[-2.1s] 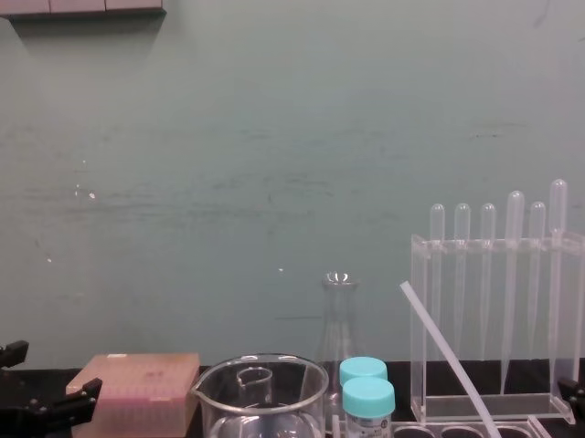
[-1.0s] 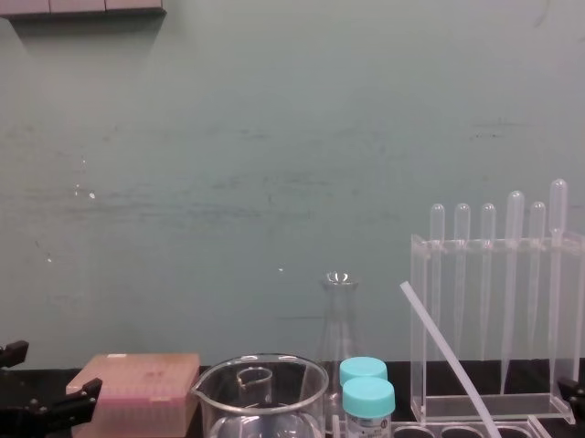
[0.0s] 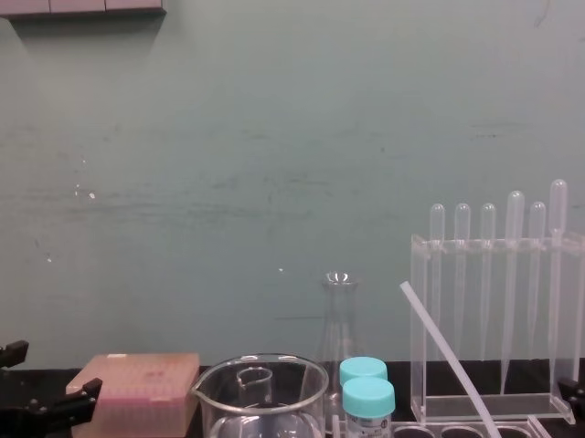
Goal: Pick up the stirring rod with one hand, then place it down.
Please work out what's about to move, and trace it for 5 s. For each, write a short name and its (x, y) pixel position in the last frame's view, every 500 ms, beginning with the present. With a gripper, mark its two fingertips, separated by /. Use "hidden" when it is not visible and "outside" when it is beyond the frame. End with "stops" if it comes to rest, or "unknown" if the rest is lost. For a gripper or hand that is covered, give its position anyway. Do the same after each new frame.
white plastic stirring rod: (467, 385) (467, 385) (467, 385) (467, 385) (467, 385) (467, 385) (467, 385) (468, 385) (469, 374) (473, 350) (484, 274)
right black gripper: (562, 387)/(583, 356) (563, 374)/(583, 341) (547, 306)/(578, 264) (461, 237)/(533, 182) (399, 295)/(458, 251) (394, 335)/(449, 298) (397, 337)/(447, 303) (406, 331)/(439, 307) (418, 313)/(435, 300) (429, 279)/(443, 271) (455, 196)/(472, 190)

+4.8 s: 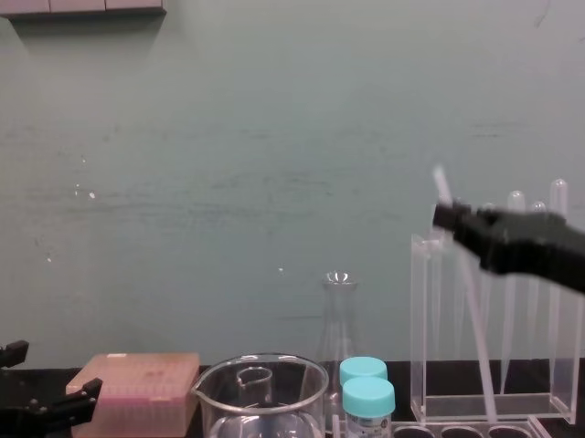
white plastic stirring rod: (470, 295) (506, 242) (519, 243) (519, 244) (519, 242) (518, 242) (518, 242) (518, 242) (518, 242) (516, 241) (513, 241)
right black gripper: (438, 216)/(453, 210) (480, 167)/(499, 159) (495, 169)/(513, 160) (496, 169)/(514, 161) (495, 168)/(513, 159) (495, 167)/(513, 159) (495, 167)/(513, 159) (495, 167)/(513, 159) (495, 167)/(513, 159) (492, 166)/(511, 158) (489, 165)/(507, 157)

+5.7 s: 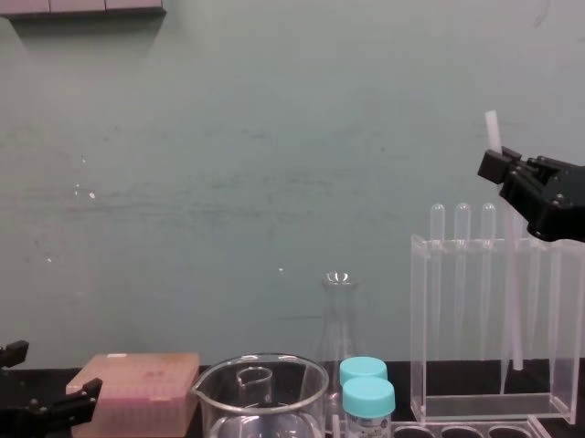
white plastic stirring rod: (508, 240) (496, 280) (483, 320) (475, 352) (475, 371) (473, 378) (468, 384) stops
right black gripper: (484, 163)/(503, 155) (466, 207)/(482, 198) (447, 250)/(461, 241) (435, 286)/(447, 276) (432, 309)/(443, 299) (426, 317)/(442, 300) (416, 321)/(441, 294) (422, 257)/(460, 228) (447, 196)/(500, 167) (519, 237)/(581, 212) (526, 344)/(583, 314)

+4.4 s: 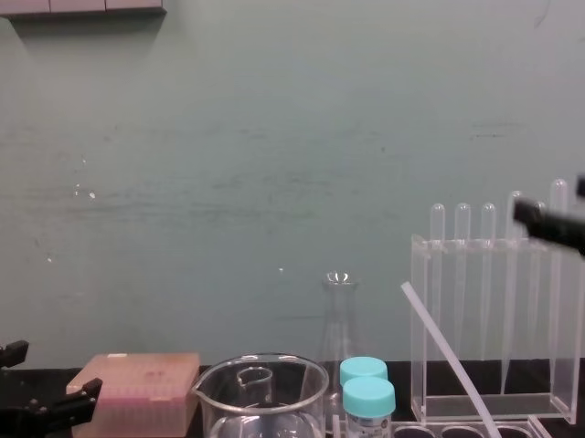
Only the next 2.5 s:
right black gripper: (517, 210)/(580, 186) (526, 345)/(583, 315) (526, 340)/(583, 310) stops

